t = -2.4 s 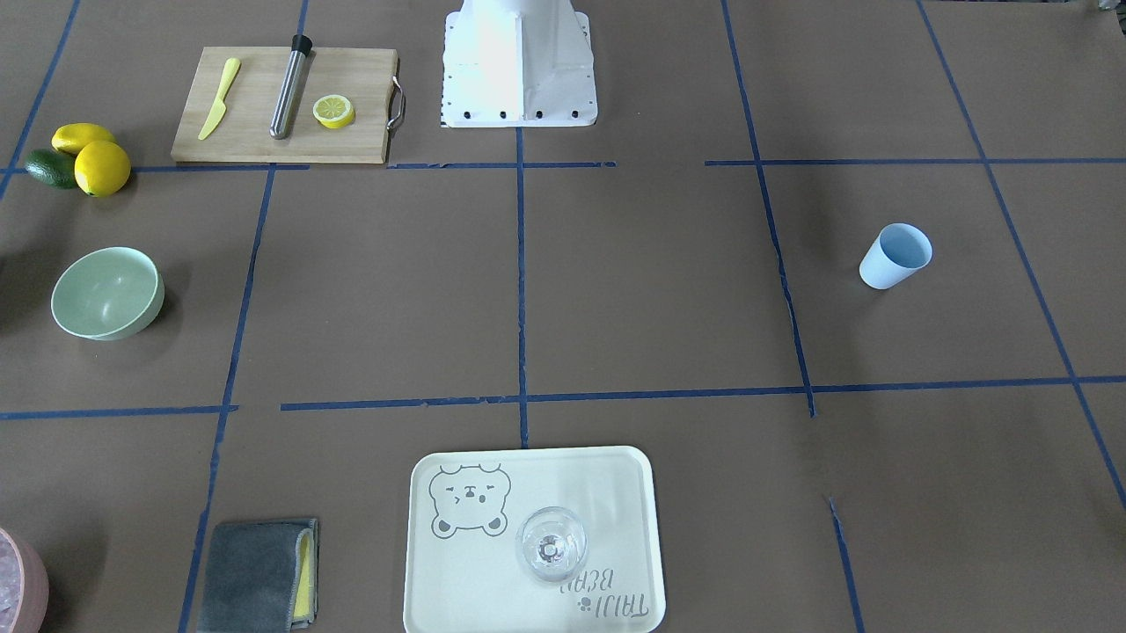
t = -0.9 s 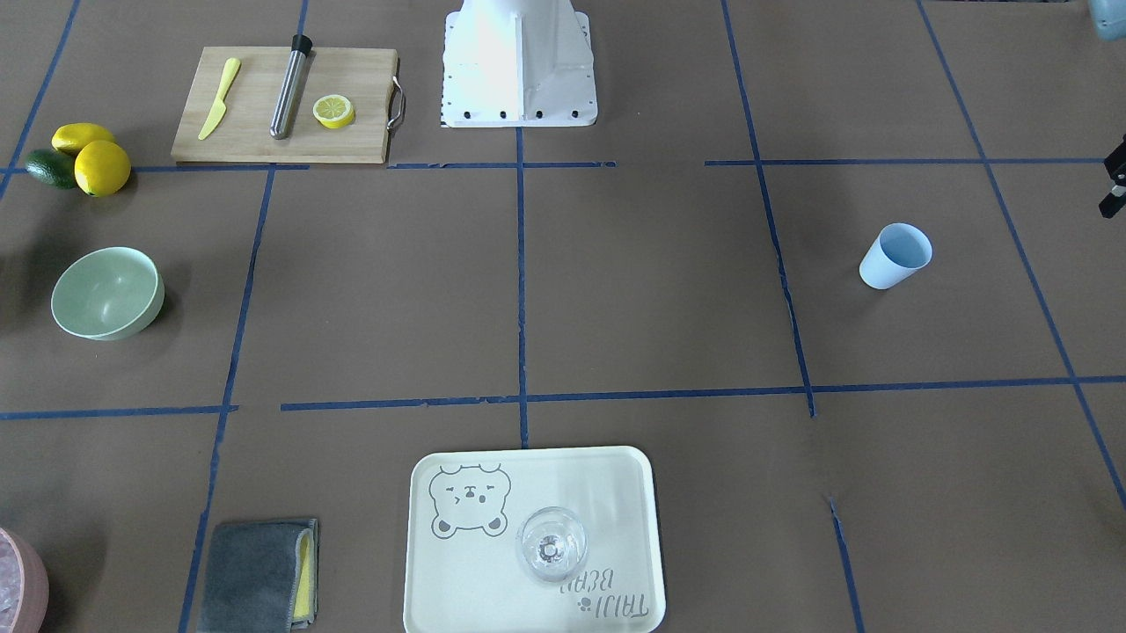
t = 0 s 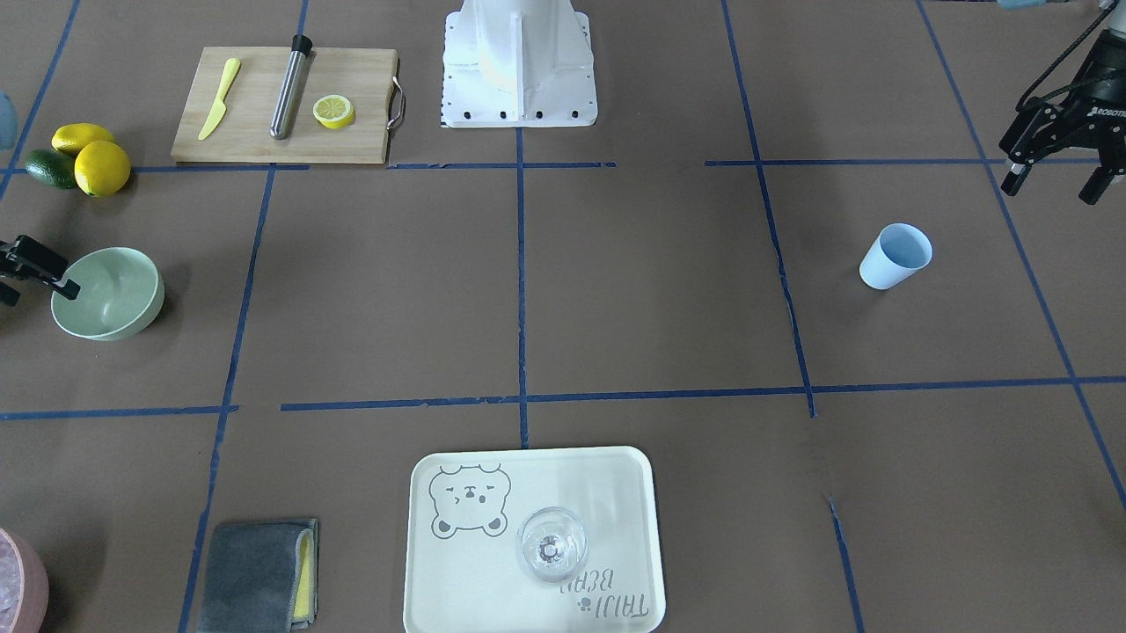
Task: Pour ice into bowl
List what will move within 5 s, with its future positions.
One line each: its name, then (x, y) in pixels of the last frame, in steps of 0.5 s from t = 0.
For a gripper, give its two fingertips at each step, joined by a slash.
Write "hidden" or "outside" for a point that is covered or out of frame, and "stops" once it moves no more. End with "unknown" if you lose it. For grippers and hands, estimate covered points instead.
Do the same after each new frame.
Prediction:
green bowl: (107, 294) (113, 284) (119, 275) (125, 263) (288, 233) (450, 203) (565, 207) (631, 219) (646, 238) (660, 258) (667, 268)
robot's left gripper: (1085, 199)/(1012, 192) (1074, 197)/(1002, 190) (1065, 195)/(994, 188) (1027, 203)/(959, 197) (1010, 188)/(947, 183) (955, 192)/(898, 192) (938, 209)/(884, 212) (922, 228)/(869, 232) (927, 242)/(874, 247) (920, 254)/(868, 260) (922, 258)/(869, 265)
robot's right gripper: (73, 293)/(18, 299) (107, 292)/(59, 296) (92, 284)/(86, 285) (104, 268)/(101, 268) (223, 256)/(220, 257) (411, 212)/(408, 212) (535, 201)/(532, 201) (602, 222)/(599, 221) (622, 242)/(618, 242) (620, 264)/(617, 264) (626, 267)/(623, 267)

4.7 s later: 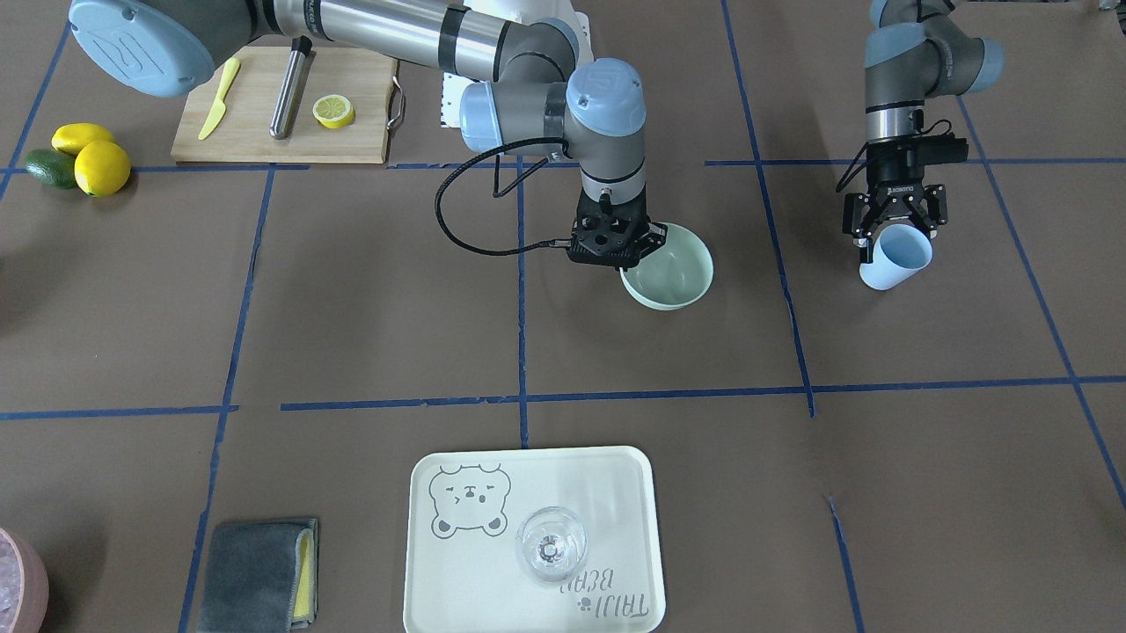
light blue cup: (896, 257) (898, 257) (900, 257) (902, 256) (892, 244) (877, 231) (843, 217) (789, 221) (777, 228) stops
robot's left gripper: (921, 255)/(868, 262) (922, 261)/(869, 268) (920, 263)/(869, 270) (916, 270)/(877, 276) (909, 261)/(868, 265) (894, 245)/(849, 247) (863, 234)/(814, 238) (799, 242)/(748, 244) (812, 245)/(759, 254) (821, 242)/(777, 260) (809, 238)/(780, 258)
robot's right gripper: (623, 266)/(620, 266) (629, 269)/(625, 269) (655, 270)/(607, 267) (677, 257)/(615, 255) (634, 238)/(568, 234) (542, 227)/(478, 225) (509, 228)/(448, 228) stops

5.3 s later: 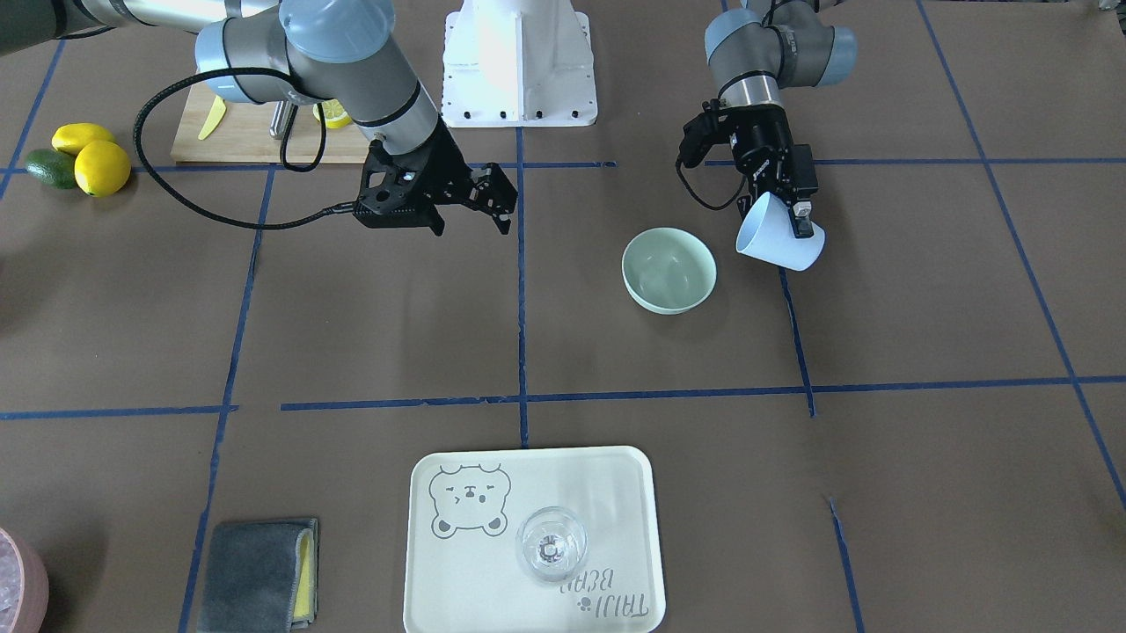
light blue cup: (779, 232) (779, 231) (778, 231) (778, 229) (781, 224) (783, 219) (782, 216) (781, 213) (753, 209) (740, 203) (772, 203)
cluster of ice cubes: hidden hidden hidden hidden (681, 264) (664, 280) stops
ice cube: hidden hidden hidden hidden (700, 255) (633, 212) (632, 202) (630, 193) stops
ice cube: hidden hidden hidden hidden (720, 243) (634, 231) (622, 227) (610, 224) stops
robot's left gripper: (804, 237)/(784, 258) (799, 234)/(788, 255) (797, 234)/(789, 255) (794, 230)/(791, 252) (794, 222)/(800, 244) (794, 220)/(801, 242) (794, 217)/(800, 240) (792, 214)/(789, 238) (758, 215)/(749, 232) (749, 217)/(729, 225) (800, 214)/(758, 214)

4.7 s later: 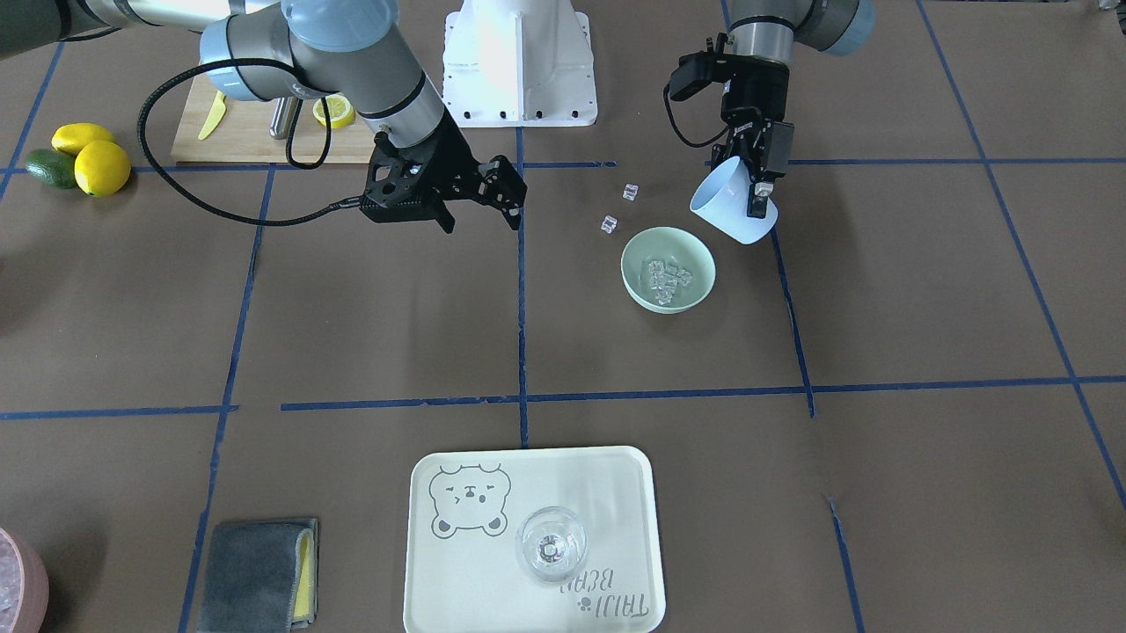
light blue cup: (734, 200) (809, 205) (884, 210) (943, 214) (956, 228) (947, 249) (935, 254) (923, 260) (915, 258) stops
robot's left gripper: (768, 217)/(736, 220) (842, 215)/(795, 215) (922, 218)/(869, 218) (962, 233)/(911, 235) (986, 239)/(940, 242) (962, 265)/(918, 269) (950, 273)/(906, 278) (939, 275)/(895, 278) (924, 273)/(881, 274) stops
robot's right gripper: (515, 225)/(454, 228) (515, 226)/(454, 229) (526, 222)/(465, 226) (538, 214)/(477, 219) (539, 215)/(478, 220) (553, 218)/(492, 223) (609, 248)/(548, 248) (643, 263)/(583, 260) (647, 264)/(592, 261) (635, 264)/(615, 263) (636, 262)/(633, 262)

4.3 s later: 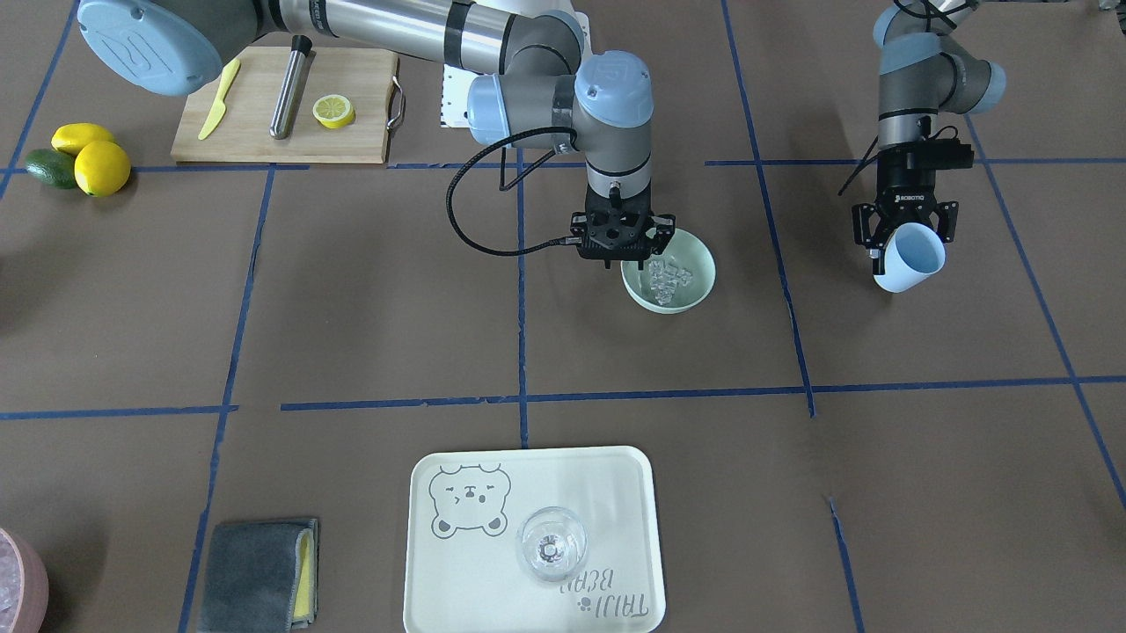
green bowl: (669, 271) (680, 268) (691, 266) (700, 263) (706, 262) (608, 252) (490, 240) (347, 249) (196, 264) (105, 274) (104, 276)
cluster of ice cubes: (665, 280) (676, 276) (686, 273) (695, 271) (701, 271) (608, 260) (497, 247) (362, 254) (220, 267) (132, 275) (127, 276)
robot's left gripper: (923, 273)/(880, 274) (926, 273)/(883, 275) (926, 273)/(882, 274) (936, 268)/(878, 270) (943, 263)/(883, 265) (966, 256)/(902, 255) (1031, 278)/(954, 275) outside/(1038, 326) outside/(1103, 332) outside outside
robot's right gripper: (643, 264)/(603, 262) (630, 263)/(628, 263) (642, 264)/(638, 264) (652, 266)/(648, 266) (655, 267)/(651, 267) (619, 258)/(616, 258) (446, 245)/(442, 245) (261, 271)/(258, 272) (92, 279)/(89, 279) (68, 279)/(64, 280) (69, 278)/(29, 284)

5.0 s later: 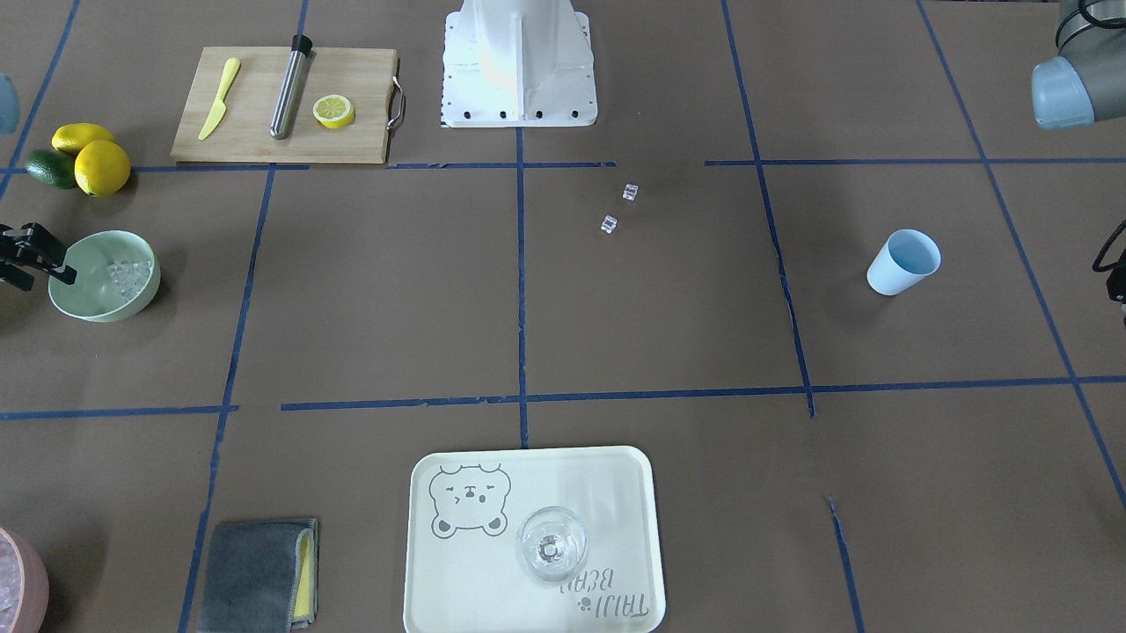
robot's right gripper: (67, 278)/(23, 285) outside outside outside outside outside outside outside outside outside outside

